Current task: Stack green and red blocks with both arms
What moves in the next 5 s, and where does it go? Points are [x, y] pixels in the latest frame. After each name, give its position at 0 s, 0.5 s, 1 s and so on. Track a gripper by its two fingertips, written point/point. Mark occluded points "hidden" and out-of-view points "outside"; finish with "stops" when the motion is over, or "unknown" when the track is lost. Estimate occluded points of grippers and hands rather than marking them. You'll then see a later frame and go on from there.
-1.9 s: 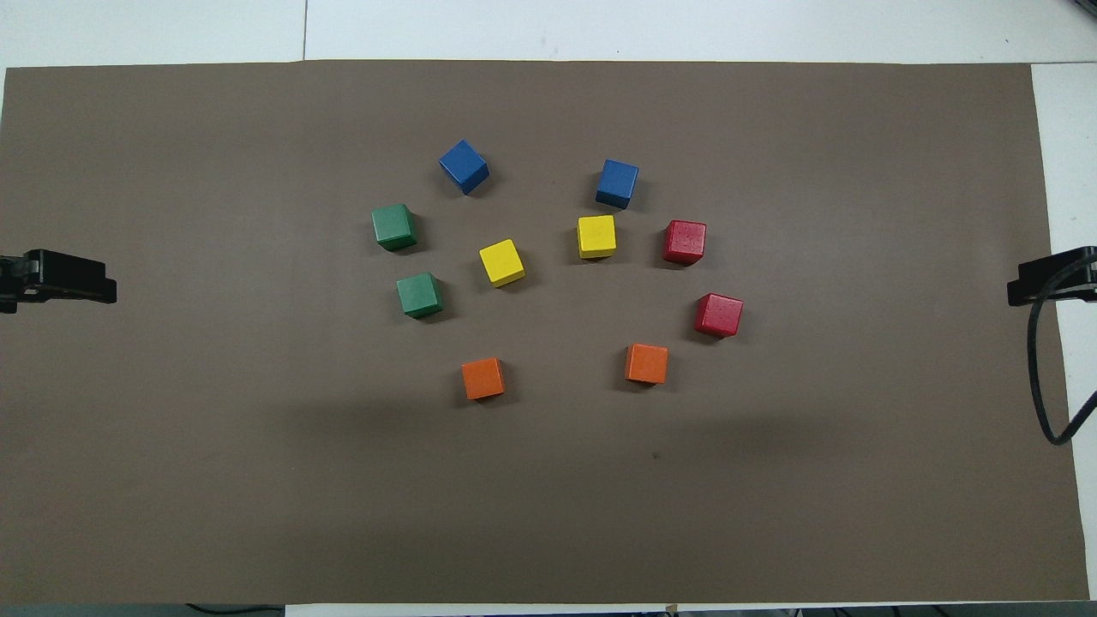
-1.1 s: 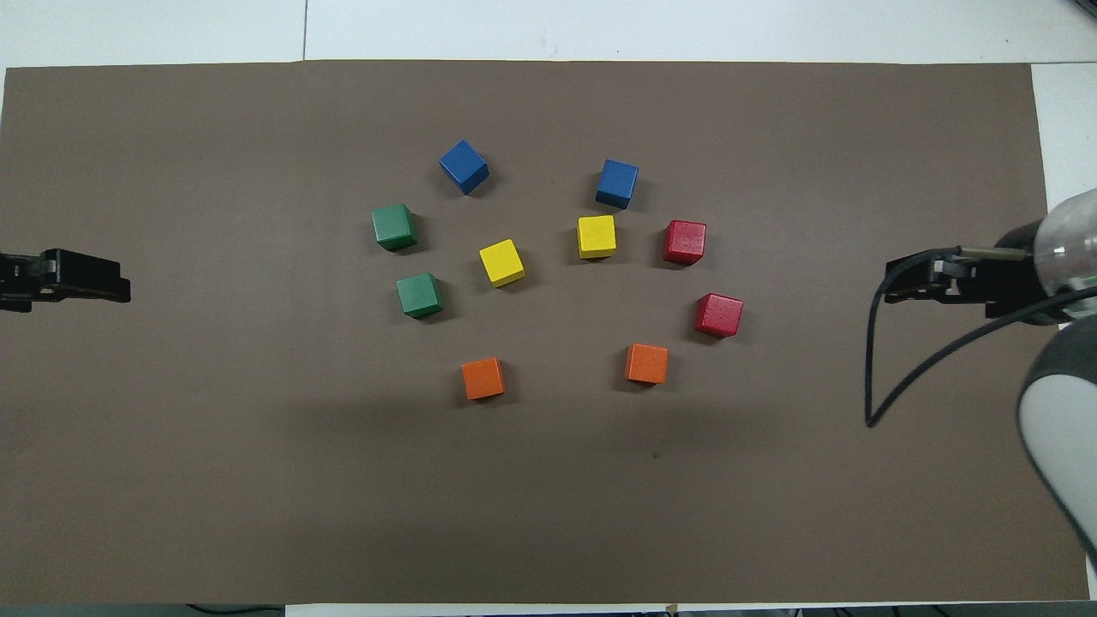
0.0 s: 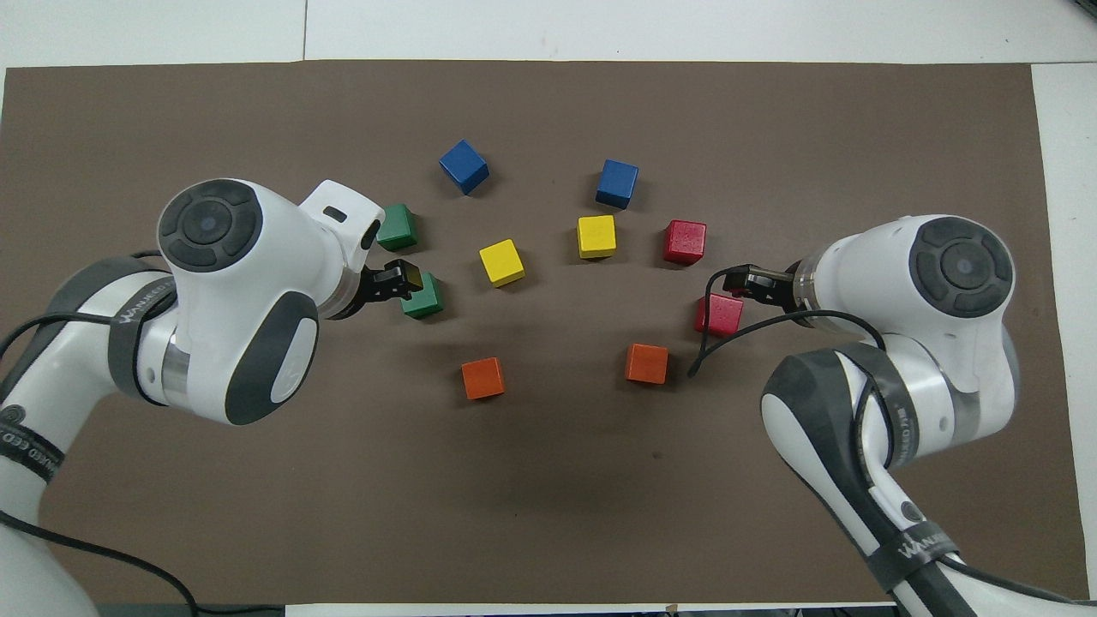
green block: [418, 297] [418, 297] [422, 297] [424, 297] [385, 291] [239, 278] [154, 290] [141, 298] [148, 298] stops
red block: [718, 315] [718, 315] [718, 315] [717, 315] [736, 306] [809, 271] [880, 263] [893, 266] [886, 270] [879, 271] [876, 272]
robot's left gripper: [402, 288]/[336, 308] [436, 289]/[375, 309] [451, 284]/[394, 304] [448, 286]/[407, 300] [430, 281]/[397, 291] [273, 265]/[236, 273] [155, 287]/[119, 293] [163, 294]/[128, 299] [168, 296]/[134, 300] [171, 296]/[130, 297] [155, 265]/[92, 266]
robot's right gripper: [805, 309]/[739, 289] [765, 300]/[704, 281] [759, 302]/[701, 284] [756, 316]/[699, 299] [736, 324]/[692, 314] [795, 286]/[759, 285] [918, 265]/[881, 270] [908, 271]/[873, 274] [902, 276]/[868, 279] [896, 276]/[862, 279] [894, 276]/[858, 279]

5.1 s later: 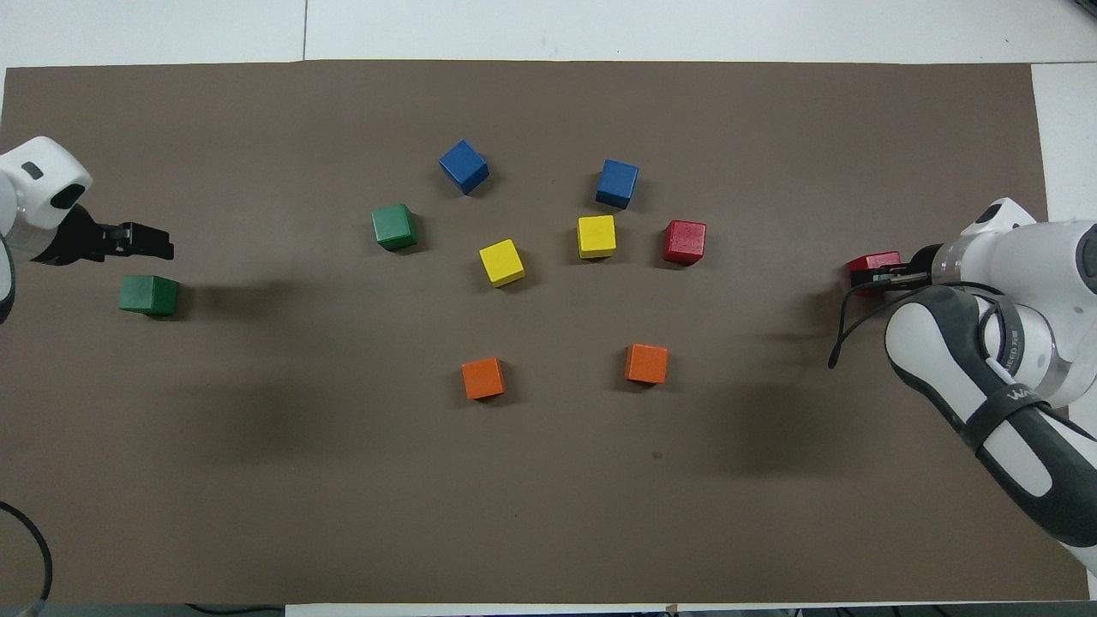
green block: [394, 226] [394, 226] [394, 226] [394, 226] [394, 226] [394, 228] [380, 230] [269, 228] [113, 267] [109, 281] [117, 284]
red block: [684, 242] [684, 242] [684, 242] [684, 242] [684, 242] [684, 242] [684, 243] [695, 239] [806, 228] [938, 235] [908, 254]
robot's left gripper: [163, 251]/[97, 254] [310, 208]/[244, 223] [388, 202]/[327, 220] [404, 196]/[347, 215] [404, 194]/[347, 211] [415, 207]/[370, 218] [406, 215]/[374, 222] [292, 207]/[255, 214] [137, 254]/[100, 252] [141, 264]/[104, 263] [148, 267]/[111, 266]
robot's right gripper: [898, 276]/[856, 279] [920, 263]/[859, 267] [843, 221]/[776, 209] [753, 223]/[690, 204] [727, 220]/[666, 203] [724, 226]/[663, 219] [721, 235]/[661, 230] [713, 248]/[666, 243] [845, 226]/[805, 229] [954, 239]/[915, 247] [918, 256]/[882, 262]

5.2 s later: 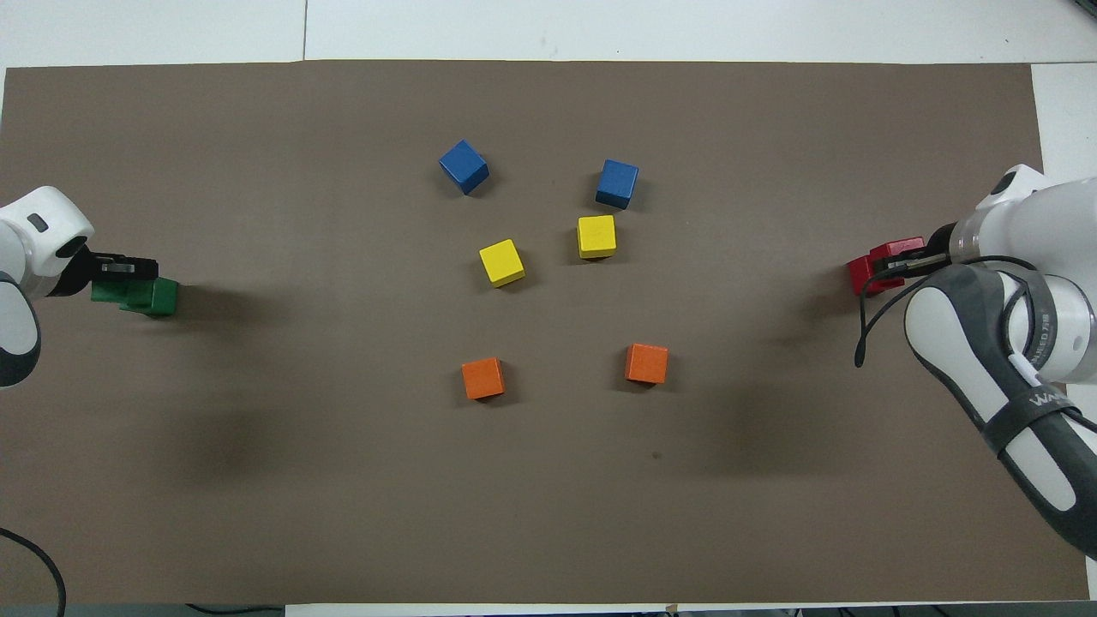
robot's left gripper: [148, 267]/[111, 265] [143, 273]/[107, 270] [148, 271]/[112, 268] [160, 274]/[114, 269] [167, 274]/[106, 266] [136, 257]/[72, 249] [79, 245]/[5, 240] [57, 260]/outside [72, 286]/outside [108, 282]/[20, 296] [112, 277]/[22, 289]
robot's right gripper: [915, 263]/[879, 269] [914, 274]/[878, 280] [914, 269]/[878, 275] [914, 269]/[877, 276] [912, 269]/[876, 276] [909, 269]/[873, 275] [909, 269]/[873, 275] [909, 269]/[872, 275] [919, 265]/[864, 275] [938, 237]/[871, 250] [951, 228]/[875, 241]

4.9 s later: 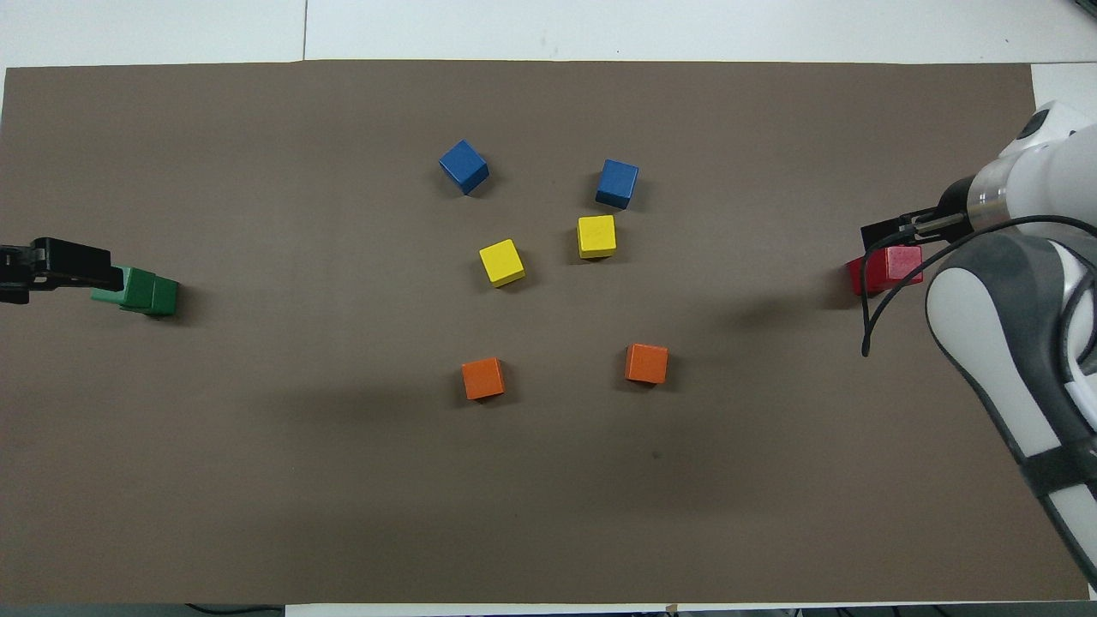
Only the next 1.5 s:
robot's right gripper: [943, 224]/[870, 238] [1000, 279]/[914, 288] [1058, 306]/[961, 313] [1063, 299]/[965, 305]

